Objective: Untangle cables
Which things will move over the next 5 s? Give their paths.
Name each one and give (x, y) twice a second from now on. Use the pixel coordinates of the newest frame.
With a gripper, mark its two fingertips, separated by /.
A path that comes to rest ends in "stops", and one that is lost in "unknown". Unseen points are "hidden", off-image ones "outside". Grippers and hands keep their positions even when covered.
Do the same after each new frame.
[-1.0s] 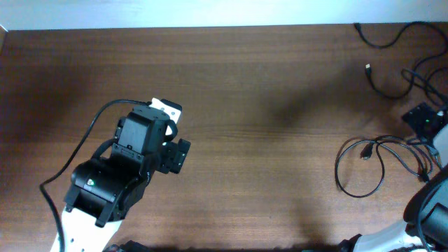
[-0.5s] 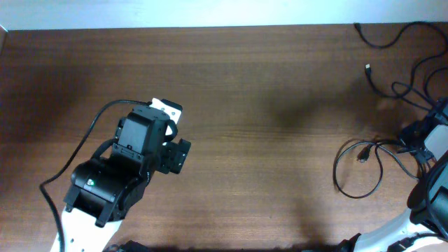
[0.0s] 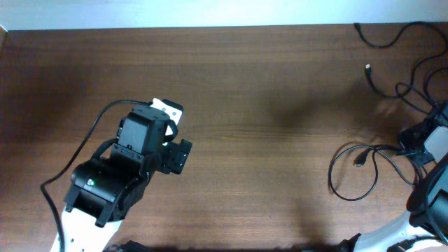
thin looped black cable: (423, 99) (430, 118) (438, 143) (439, 150) stops
robot's left gripper: (140, 127)/(180, 143) (141, 127)/(181, 142) (140, 127)/(181, 143) (140, 130)/(180, 146) (140, 130)/(180, 146) (140, 130)/(180, 146) (140, 135)/(180, 151) (137, 123)/(180, 135) (116, 140)/(161, 146) (124, 150)/(163, 153) (124, 152)/(163, 156)
robot's right gripper: (410, 149)/(412, 152) (416, 65)/(437, 74) (359, 115)/(387, 104) (336, 178)/(362, 169) (326, 160)/(349, 158) (325, 158)/(353, 158) stops

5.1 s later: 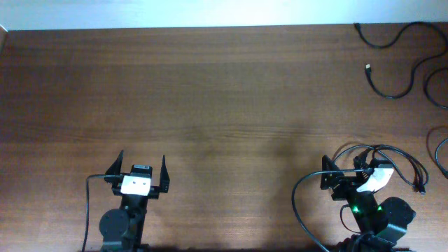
robot's right gripper: (325, 157)/(354, 158) (325, 157)/(354, 158) (325, 157)/(354, 158) (325, 157)/(354, 158) (293, 170)/(321, 154) (307, 160)/(344, 147) (325, 153)/(364, 150) (334, 150)/(371, 154) stops

